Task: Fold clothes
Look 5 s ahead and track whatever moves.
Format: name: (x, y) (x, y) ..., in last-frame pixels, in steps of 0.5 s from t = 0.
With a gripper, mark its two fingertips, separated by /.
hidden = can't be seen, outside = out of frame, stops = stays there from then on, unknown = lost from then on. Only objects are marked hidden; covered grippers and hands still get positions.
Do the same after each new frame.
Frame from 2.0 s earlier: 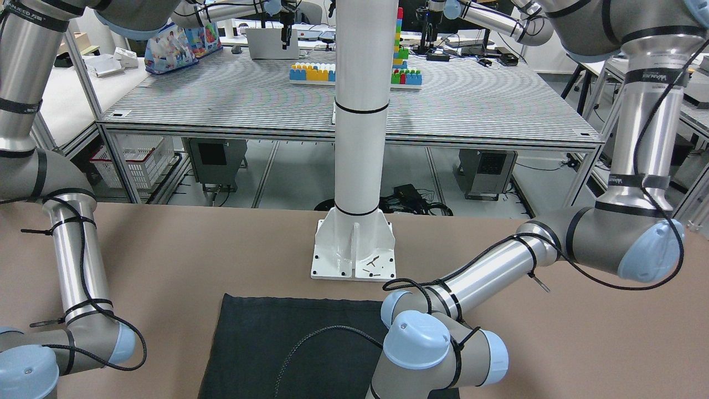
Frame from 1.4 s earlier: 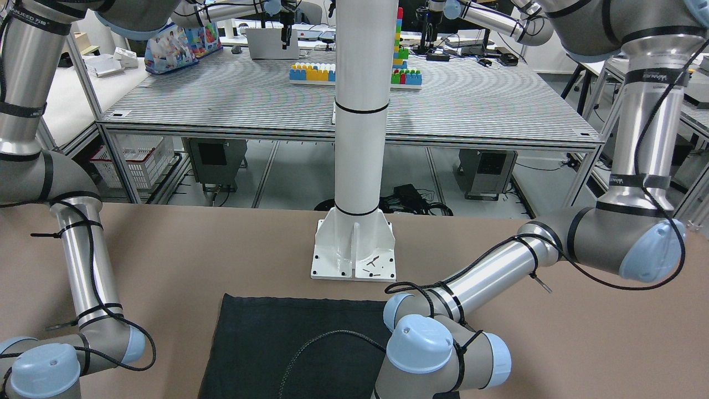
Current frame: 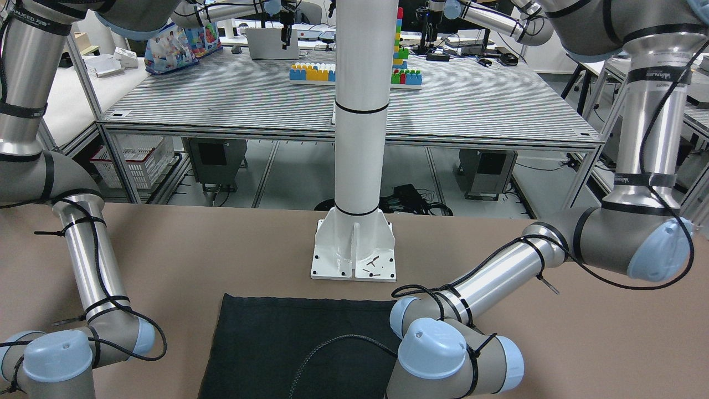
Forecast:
left gripper: outside outside outside outside outside outside outside (234, 307)/(262, 308) (232, 302)/(259, 302) (230, 297)/(257, 297) (228, 292)/(254, 292)
right gripper: outside outside outside outside outside outside outside (426, 305)/(453, 320) (428, 304)/(449, 315) (431, 303)/(445, 311) (433, 301)/(441, 306)

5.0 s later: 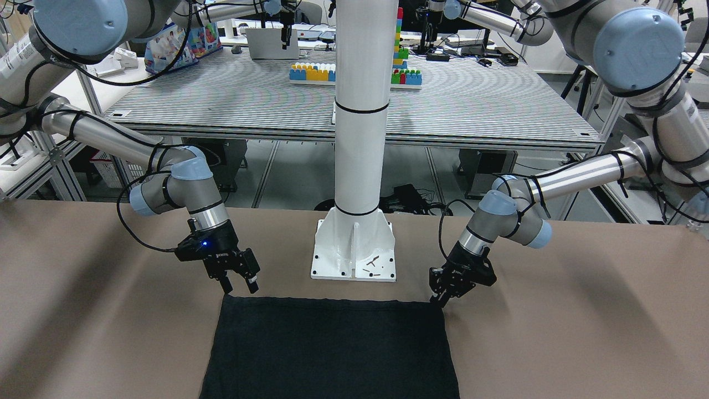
black T-shirt: (330, 352) (330, 352) (330, 352) (330, 352) (331, 351) (331, 350) (334, 344) (337, 335) (340, 327) stops
left gripper: (228, 292)/(254, 292) (221, 296)/(244, 295) (214, 300)/(234, 299) (219, 298)/(234, 297) (226, 294)/(236, 294) (233, 291)/(238, 291) (236, 274)/(239, 274) (237, 253)/(240, 252) (239, 232)/(241, 230) (239, 227)/(241, 225) (230, 242)/(233, 240)
right gripper: (433, 301)/(441, 306) (434, 302)/(440, 305) (435, 302)/(439, 305) (434, 300)/(437, 302) (432, 296)/(435, 298) (430, 292)/(434, 295) (436, 278)/(439, 281) (444, 261)/(446, 263) (452, 243)/(454, 246) (454, 252)/(456, 255) (455, 285)/(457, 289)

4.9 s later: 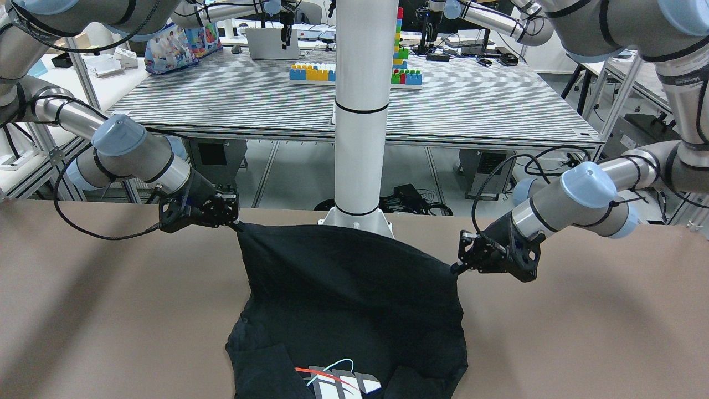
black T-shirt: (346, 317) (335, 350) (334, 362) (336, 368) (337, 374) stops
left gripper: (238, 229)/(240, 227) (205, 283)/(208, 281) outside outside outside outside outside outside outside outside outside
right gripper: (453, 268)/(455, 273) (461, 340)/(464, 344) outside outside outside outside outside outside (467, 376)/(500, 395) (463, 372)/(490, 388) (459, 367)/(480, 381)

